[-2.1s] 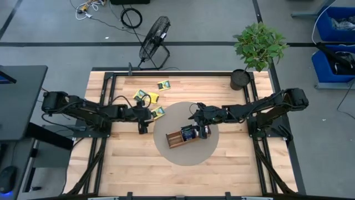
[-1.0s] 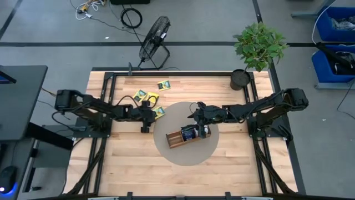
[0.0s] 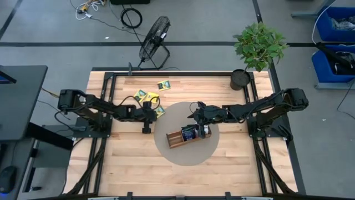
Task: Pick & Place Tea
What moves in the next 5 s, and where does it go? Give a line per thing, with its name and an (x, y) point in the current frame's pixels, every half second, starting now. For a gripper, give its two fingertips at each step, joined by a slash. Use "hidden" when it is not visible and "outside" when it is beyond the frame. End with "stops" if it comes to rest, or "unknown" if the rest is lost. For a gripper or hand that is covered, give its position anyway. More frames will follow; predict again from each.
yellow tea packet: (158, 112) (161, 114) (166, 116) (168, 118) (168, 118) (168, 118) (170, 118) (171, 117) (171, 116) (169, 116) (167, 115)
robot's left gripper: (156, 118)/(156, 118) (160, 119)/(160, 119) (165, 117)/(165, 117) (167, 118)/(167, 118) (167, 118)/(167, 118) (167, 117)/(167, 117) (168, 117)/(168, 118) (171, 118)/(171, 120) (163, 112)/(163, 116) (160, 111)/(160, 119) (160, 110)/(159, 117)
robot's right gripper: (187, 125)/(188, 118) (185, 123)/(185, 115) (182, 120)/(182, 112) (174, 121)/(174, 114) (171, 122)/(171, 115) (172, 121)/(172, 116) (173, 120)/(173, 118) (174, 118)/(174, 118) (177, 114)/(177, 114) (174, 117)/(174, 117) (172, 116)/(172, 116)

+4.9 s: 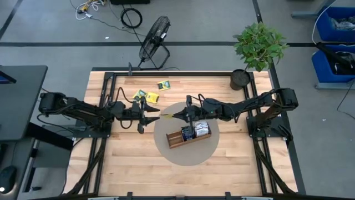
yellow tea packet: (167, 116) (167, 114) (167, 113) (169, 116) (168, 119) (175, 129) (175, 134) stops
robot's left gripper: (160, 110)/(160, 117) (162, 109)/(162, 116) (163, 112)/(162, 113) (163, 115)/(163, 115) (164, 119)/(164, 119) (172, 128)/(172, 128) (172, 132)/(173, 132) (171, 131)/(171, 131) (172, 131)/(172, 131) (172, 131)/(172, 132) (171, 127)/(173, 132)
robot's right gripper: (172, 116)/(172, 116) (172, 115)/(172, 115) (172, 113)/(172, 113) (177, 114)/(177, 111) (187, 109)/(187, 103) (192, 106)/(193, 101) (196, 108)/(198, 102) stops

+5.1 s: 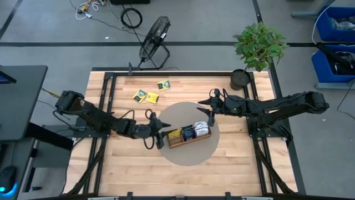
robot's left gripper: (171, 125)/(173, 131) (166, 112)/(168, 117) (159, 96)/(161, 98) (161, 86)/(163, 89) (161, 82)/(163, 89) (158, 85)/(160, 91) (159, 87)/(160, 93) (161, 91)/(161, 91) (159, 91)/(159, 91) (159, 89)/(159, 91) (158, 88)/(159, 94)

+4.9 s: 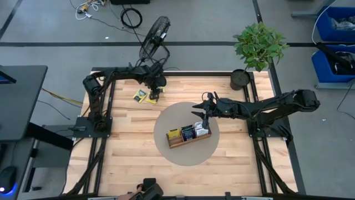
yellow tea packet: (159, 88) (159, 90) (159, 91) (160, 93) (168, 106) (175, 117) (179, 120) (180, 121) (181, 120) (181, 119) (181, 117)
robot's left gripper: (159, 87)/(159, 94) (158, 92)/(158, 95) (158, 92)/(158, 92) (160, 98)/(160, 99) (168, 109)/(168, 109) (171, 122)/(171, 122) (176, 123)/(176, 123) (178, 123)/(178, 123) (179, 121)/(179, 122) (175, 114)/(174, 116) (177, 98)/(177, 99)
robot's right gripper: (191, 112)/(192, 107) (191, 112)/(192, 107) (191, 112)/(192, 107) (191, 113)/(192, 108) (187, 114)/(187, 108) (185, 120)/(184, 115) (185, 123)/(184, 115) (186, 123)/(185, 118) (186, 120)/(186, 120) stops

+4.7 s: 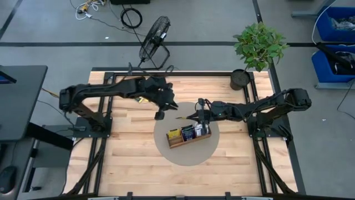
yellow tea packet: (182, 118) (181, 116) (180, 114) (180, 114) (180, 114) (180, 114) (175, 115) (173, 115) (174, 115) (174, 115) (173, 120)
robot's left gripper: (177, 107)/(177, 109) (180, 98)/(180, 98) (175, 105)/(175, 105) (165, 115)/(165, 116) (163, 119)/(162, 119) (163, 114)/(163, 117) (167, 110)/(167, 119) (169, 112)/(169, 118) (169, 115)/(169, 115) (169, 115)/(169, 115) (168, 120)/(168, 120)
robot's right gripper: (187, 118)/(187, 118) (185, 116)/(185, 116) (185, 114)/(185, 114) (185, 115)/(185, 115) (185, 115)/(185, 115) (184, 116)/(184, 116) (180, 116)/(180, 116) (178, 116)/(178, 116) (178, 116)/(178, 116) (178, 116)/(178, 116) (184, 120)/(184, 114)

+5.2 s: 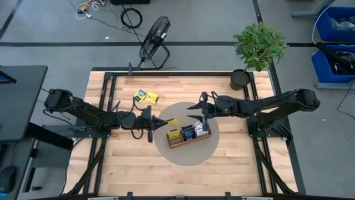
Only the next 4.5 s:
yellow tea packet: (172, 122) (174, 129) (176, 136) (175, 135) (174, 134) (175, 139) stops
robot's left gripper: (168, 123)/(168, 123) (167, 127)/(167, 127) (172, 135)/(172, 135) (171, 133)/(171, 133) (170, 134)/(171, 134) (170, 133)/(171, 135) (170, 127)/(171, 131) (163, 116)/(165, 120) (156, 106)/(158, 110) (154, 103)/(155, 106)

